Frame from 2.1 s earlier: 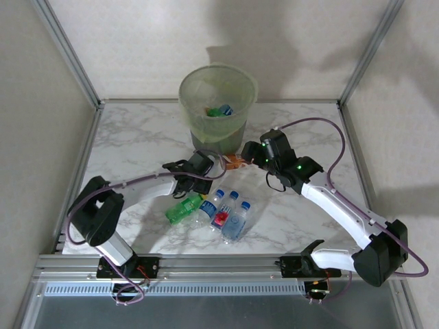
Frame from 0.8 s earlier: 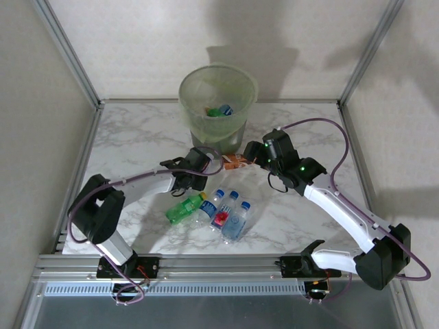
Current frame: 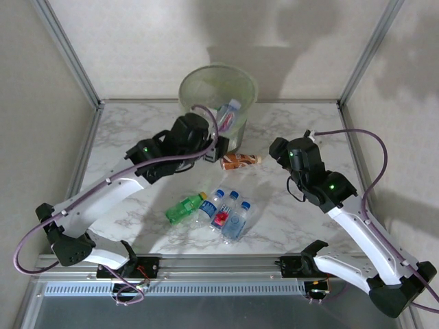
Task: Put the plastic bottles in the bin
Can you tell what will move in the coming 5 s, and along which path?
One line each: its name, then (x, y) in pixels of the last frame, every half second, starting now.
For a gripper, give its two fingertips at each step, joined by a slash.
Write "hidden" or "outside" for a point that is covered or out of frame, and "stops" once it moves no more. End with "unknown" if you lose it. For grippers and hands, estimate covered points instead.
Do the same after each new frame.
clear bottle with pink label: (225, 121) (240, 67) (218, 94) (212, 101) stops
orange-brown bottle: (239, 161) (239, 161) (239, 161) (239, 161) (239, 161) (239, 161) (239, 161) (240, 163) (247, 167) (258, 158) (259, 131)
robot's left gripper: (209, 135)/(225, 140) (228, 84)/(246, 84) (211, 84)/(231, 78) (213, 86)/(237, 83) (174, 119)/(199, 117) (166, 132)/(191, 128) (163, 139)/(187, 134) (163, 140)/(186, 135) (162, 142)/(186, 136) (175, 149)/(197, 145) (183, 148)/(203, 145)
robot's right gripper: (278, 143)/(295, 154) (279, 143)/(295, 154) (278, 143)/(295, 155) (275, 139)/(289, 153) (261, 139)/(273, 155) (253, 146)/(261, 161) (250, 153)/(257, 168) (251, 157)/(254, 165) (258, 160)/(262, 167) (280, 154)/(284, 161) (276, 109)/(283, 114)

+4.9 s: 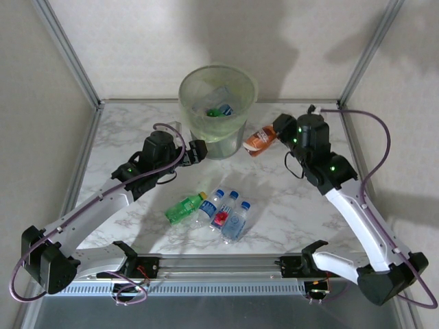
orange-brown bottle: (263, 138) (241, 103) (221, 97) (210, 107) stops
green bottle with yellow cap: (185, 208) (185, 208) (185, 208) (185, 208) (185, 208) (185, 208) (182, 210) (180, 212) (181, 211) (183, 209) (190, 190)
robot's left gripper: (182, 148)/(203, 144) (184, 149)/(204, 146) (181, 148)/(201, 145) (177, 149)/(199, 145) (182, 175)/(204, 175) (179, 197)/(201, 200) (176, 199)/(198, 202) (170, 206)/(190, 206) (173, 203)/(189, 203) (175, 201)/(190, 200) (181, 193)/(194, 191)
robot's right gripper: (280, 119)/(286, 125) (257, 78)/(264, 83) (230, 58)/(240, 65) (218, 74)/(234, 81) (238, 97)/(255, 103) (257, 151)/(274, 158) stops

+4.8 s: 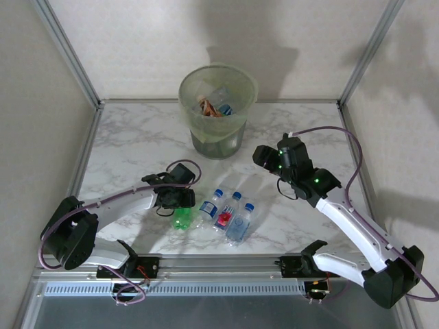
green bottle with yellow cap: (183, 209) (200, 162) (216, 119) (225, 98) (227, 103) (228, 108) stops
clear bottle with dark blue label: (209, 208) (209, 208) (209, 208) (209, 208) (209, 208) (209, 208) (209, 208) (209, 208) (209, 208) (209, 207) (212, 196)
robot's left gripper: (176, 201)/(189, 200) (199, 159)/(212, 157) (209, 111)/(223, 108) (219, 83)/(233, 79) (220, 80)/(233, 76) (219, 81)/(240, 76) (194, 102)/(214, 101) (188, 185)/(209, 187) (193, 207)/(210, 210) (193, 214)/(210, 217) (194, 212)/(209, 214)
robot's right gripper: (258, 152)/(274, 160) (261, 148)/(277, 155) (265, 147)/(281, 155) (265, 151)/(280, 159) (263, 152)/(278, 160) (263, 152)/(278, 160) (259, 156)/(275, 163) (247, 170)/(263, 177) stops

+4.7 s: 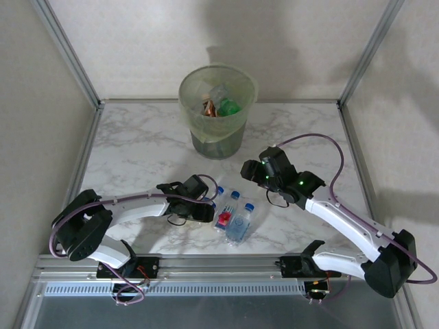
clear bottle with dark blue label: (210, 206) (213, 190) (216, 173) (219, 156) (213, 108) (206, 73) (208, 81) (217, 106) stops
robot's left gripper: (195, 214)/(210, 216) (196, 204)/(210, 206) (208, 184)/(222, 189) (208, 166)/(223, 170) (204, 123)/(220, 123) (200, 88)/(215, 84) (199, 91)/(214, 85) (195, 93)/(215, 84) (194, 97)/(211, 91) (195, 116)/(210, 113) (199, 129)/(214, 126)
robot's right gripper: (246, 169)/(262, 176) (244, 166)/(260, 173) (231, 147)/(248, 153) (234, 143)/(251, 148) (241, 141)/(258, 146) (243, 152)/(261, 159) (242, 157)/(261, 164) (242, 155)/(262, 163) (245, 167)/(264, 175) (236, 210)/(255, 216) (233, 218)/(252, 225)

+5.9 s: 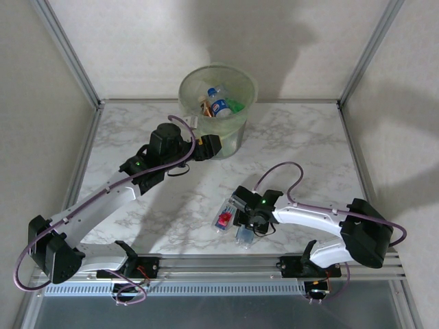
light blue bottle: (247, 228) (256, 163) (252, 112) (244, 90) (241, 85) (238, 90) (240, 90) (238, 93) stops
robot's left gripper: (205, 141)/(220, 140) (204, 142)/(219, 140) (198, 154)/(212, 151) (201, 160)/(215, 158) (205, 167)/(219, 164) (206, 170)/(220, 167) (210, 181)/(227, 180) (213, 188)/(230, 188) (212, 197)/(231, 199) (214, 200)/(234, 205) (218, 205)/(235, 211)
robot's right gripper: (240, 223)/(255, 227) (250, 169)/(264, 175) (251, 91)/(266, 97) (240, 73)/(255, 78) (239, 74)/(253, 79) (234, 75)/(253, 81) (238, 77)/(252, 82) (237, 80)/(245, 83) (233, 87)/(244, 90) (253, 78)/(269, 84) (263, 123)/(280, 129)

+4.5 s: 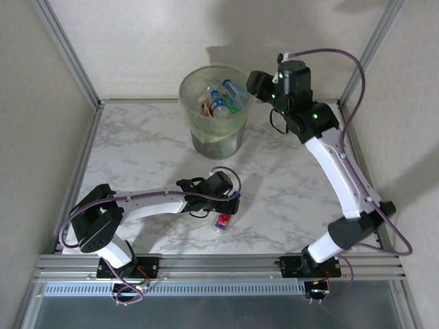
Fiji bottle with red flower label: (226, 212) (226, 212) (225, 211) (232, 197) (238, 182) (247, 178) (263, 213) (278, 240) (286, 232) (290, 226) (288, 211)
robot's left gripper: (214, 200)/(234, 205) (218, 205)/(235, 211) (221, 205)/(235, 210) (229, 197)/(242, 201) (231, 189)/(244, 193) (237, 151)/(253, 153) (202, 76)/(219, 73) (201, 120)/(219, 119) (198, 148)/(215, 145) (199, 152)/(215, 150) (198, 152)/(215, 150)
robot's right gripper: (253, 78)/(268, 83) (262, 123)/(280, 129) (278, 141)/(294, 148) (285, 139)/(300, 147) (287, 141)/(302, 149) (286, 140)/(300, 148) (285, 143)/(298, 150) (256, 171)/(277, 179) (258, 208)/(283, 215) (269, 210)/(294, 218) (281, 212)/(300, 220)

